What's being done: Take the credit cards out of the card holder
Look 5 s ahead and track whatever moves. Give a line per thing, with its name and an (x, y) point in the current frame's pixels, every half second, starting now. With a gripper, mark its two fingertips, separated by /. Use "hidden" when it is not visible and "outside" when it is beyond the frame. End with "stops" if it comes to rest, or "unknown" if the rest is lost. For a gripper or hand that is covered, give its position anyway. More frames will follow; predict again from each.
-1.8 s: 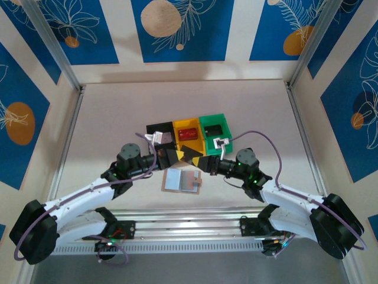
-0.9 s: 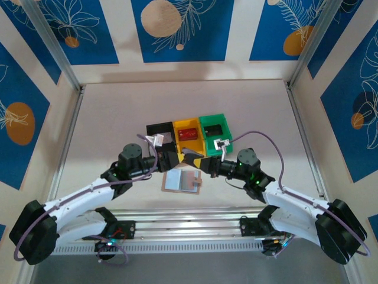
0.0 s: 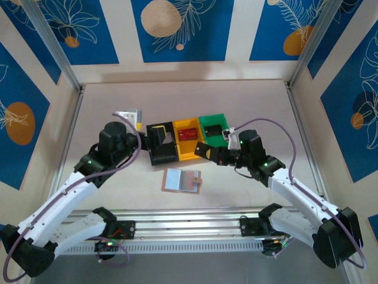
black credit card: (206, 152) (220, 146) (230, 140) (233, 138) (231, 139) (228, 138) (227, 138) (223, 135) (217, 130) (215, 128) (215, 127)
robot's left gripper: (142, 125)/(162, 127) (126, 129)/(149, 131) (128, 130)/(151, 134) (131, 132)/(154, 136) (132, 132)/(154, 137) stops
robot's right gripper: (207, 154)/(208, 154) (221, 147)/(221, 147) (232, 141)/(232, 141) (234, 139)/(234, 140) (232, 140)/(233, 140) (229, 139)/(230, 139) (228, 139)/(228, 139) (224, 136)/(224, 136) (218, 130)/(218, 130) (214, 129)/(214, 129) (211, 130)/(212, 130)

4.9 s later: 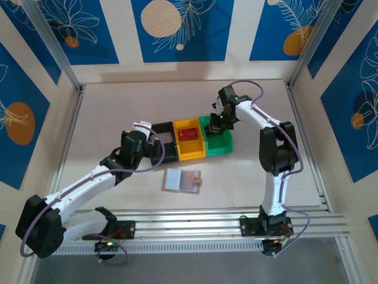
robot's left gripper: (133, 133)/(155, 139) (133, 133)/(155, 139) (134, 133)/(156, 139) (134, 133)/(156, 139) (134, 133)/(156, 139) (134, 133)/(156, 139) (134, 133)/(156, 139) (134, 133)/(156, 139) (137, 134)/(158, 141) (147, 132)/(167, 140) (150, 149)/(170, 150)
robot's right gripper: (212, 130)/(212, 130) (210, 129)/(210, 129) (210, 129)/(210, 129) (210, 129)/(211, 129) (210, 128)/(213, 128) (212, 127)/(215, 127) (213, 124)/(216, 124) (214, 122)/(217, 122) (207, 109)/(211, 109) (201, 150)/(204, 150) (191, 171)/(193, 171)

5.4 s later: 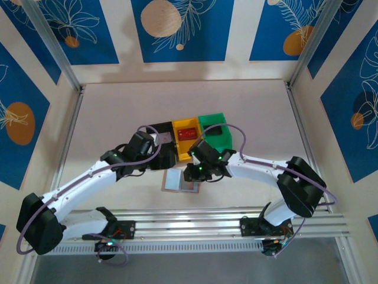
robot's left gripper: (154, 162)/(173, 160) (157, 167)/(175, 163) (162, 169)/(181, 166) (166, 170)/(185, 167) (166, 172)/(184, 168) (165, 173)/(183, 168) (165, 173)/(183, 168) (169, 173)/(187, 168) (175, 174)/(192, 168) (179, 176)/(196, 170) (179, 177)/(196, 170)
robot's right gripper: (186, 178)/(189, 178) (188, 178)/(191, 178) (192, 180)/(194, 180) (193, 179)/(197, 179) (189, 183)/(193, 183) (190, 184)/(194, 185) (196, 180)/(199, 180) (202, 182)/(204, 182) stops

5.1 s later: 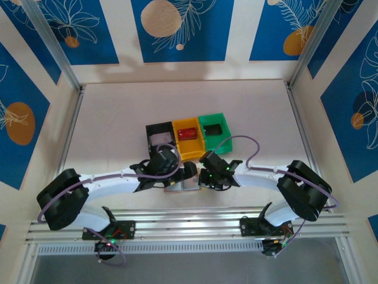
red credit card: (190, 179) (189, 179) (188, 179) (188, 179) (188, 178) (188, 178) (187, 177) (184, 175) (180, 176) (176, 177) (174, 178)
robot's left gripper: (179, 178)/(196, 171) (174, 179)/(191, 172) (166, 181)/(183, 175) (163, 186)/(180, 179) (165, 185)/(182, 178) (165, 185)/(182, 178) (165, 185)/(181, 178) (164, 185)/(181, 178) (156, 182)/(173, 175) (148, 182)/(165, 174) (146, 182)/(165, 177)
robot's right gripper: (201, 182)/(203, 182) (200, 181)/(201, 181) (195, 180)/(198, 181) (193, 182)/(196, 182) (192, 181)/(195, 182) (192, 181)/(194, 182) (191, 179)/(192, 180) (185, 179)/(188, 179) (178, 177)/(182, 178) (171, 178)/(175, 179) (176, 173)/(180, 174)

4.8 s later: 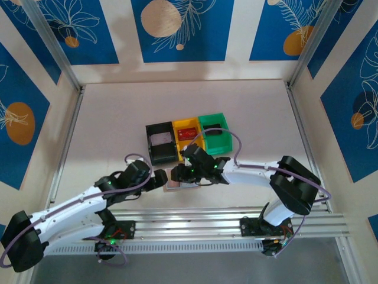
robot's left gripper: (146, 183)/(164, 177) (147, 184)/(167, 180) (147, 186)/(168, 184) (148, 188)/(168, 186) (147, 189)/(168, 187) (146, 189)/(166, 186) (145, 189)/(166, 186) stops
robot's right gripper: (172, 176)/(176, 177) (180, 173)/(184, 173) (180, 176)/(184, 176) (180, 177)/(184, 177) (178, 176)/(182, 177) (178, 177)/(182, 177) (177, 176)/(181, 176) stops

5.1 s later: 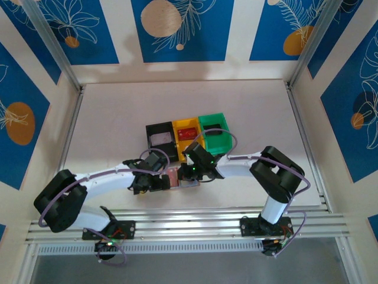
red credit card: (173, 177) (174, 177) (176, 178) (178, 178) (181, 177) (185, 177) (190, 176) (193, 170) (188, 174) (183, 180) (181, 183)
robot's left gripper: (144, 191)/(164, 188) (144, 190)/(164, 187) (144, 190)/(165, 186) (144, 190)/(165, 186) (144, 190)/(165, 186) (144, 190)/(165, 186) (145, 189)/(165, 186) (145, 185)/(165, 183) (155, 172)/(170, 175) (170, 171)/(178, 173) (177, 172)/(180, 172)
robot's right gripper: (178, 176)/(179, 176) (179, 177)/(180, 177) (182, 177)/(182, 177) (184, 177)/(185, 177) (187, 175)/(187, 175) (191, 176)/(191, 176) (194, 174)/(195, 174) (198, 169)/(199, 169) (193, 172)/(194, 172) (190, 177)/(190, 177) (187, 181)/(187, 181)

